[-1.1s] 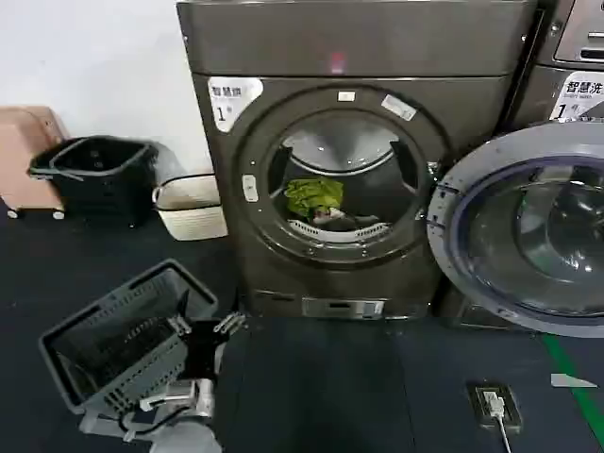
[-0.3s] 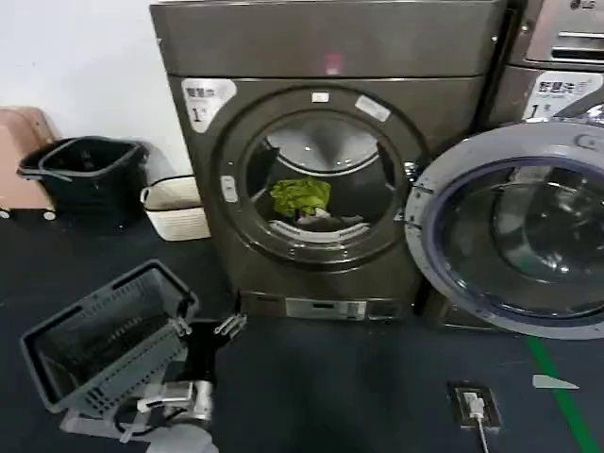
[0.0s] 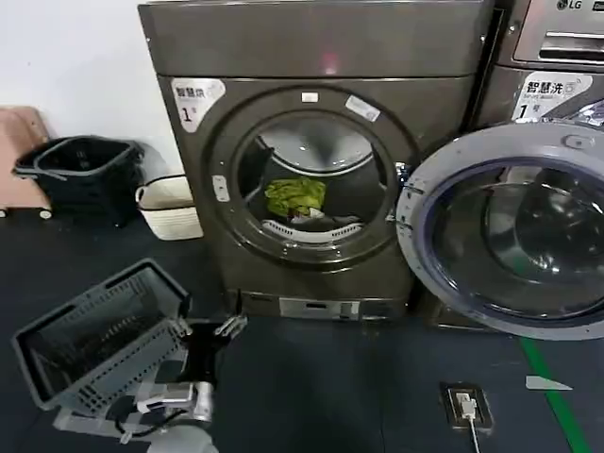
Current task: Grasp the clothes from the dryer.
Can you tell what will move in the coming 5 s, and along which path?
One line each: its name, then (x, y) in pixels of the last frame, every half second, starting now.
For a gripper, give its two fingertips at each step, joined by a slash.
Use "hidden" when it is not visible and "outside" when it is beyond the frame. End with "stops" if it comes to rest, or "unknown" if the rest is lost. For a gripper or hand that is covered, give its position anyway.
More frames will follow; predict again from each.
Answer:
light gray garment: (319, 223) (303, 223) (284, 223) (282, 226) (284, 241) (285, 254) (284, 266) stops
robot's left gripper: (190, 287)/(228, 286) (192, 287)/(231, 286) (194, 285)/(232, 285) (199, 281)/(237, 282) (200, 282)/(238, 283) (198, 280)/(236, 281) (196, 279)/(234, 280) (203, 272)/(240, 272) (225, 222)/(256, 222) (260, 188)/(285, 202) (279, 217)/(287, 241)

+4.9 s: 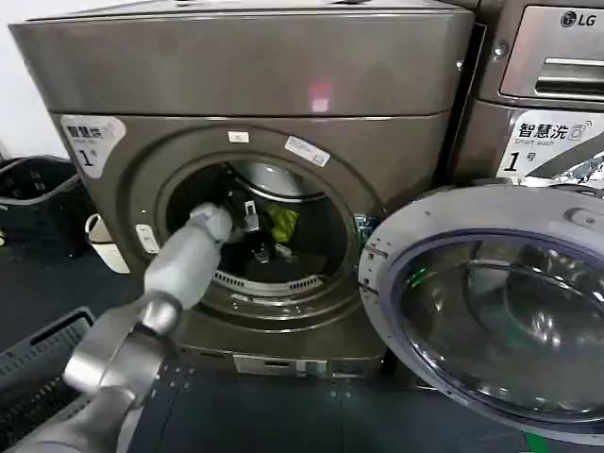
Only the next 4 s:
light gray garment: (284, 266) (284, 266) (285, 266) (288, 264) (295, 258) (293, 234) (277, 220) stops
robot's left gripper: (282, 209)/(293, 232) (263, 233)/(262, 258) (260, 243)/(258, 267) (260, 258)/(260, 258) (275, 245)/(275, 245) (284, 209)/(284, 209) (263, 176)/(263, 176) (248, 172)/(248, 172) (248, 172)/(248, 172)

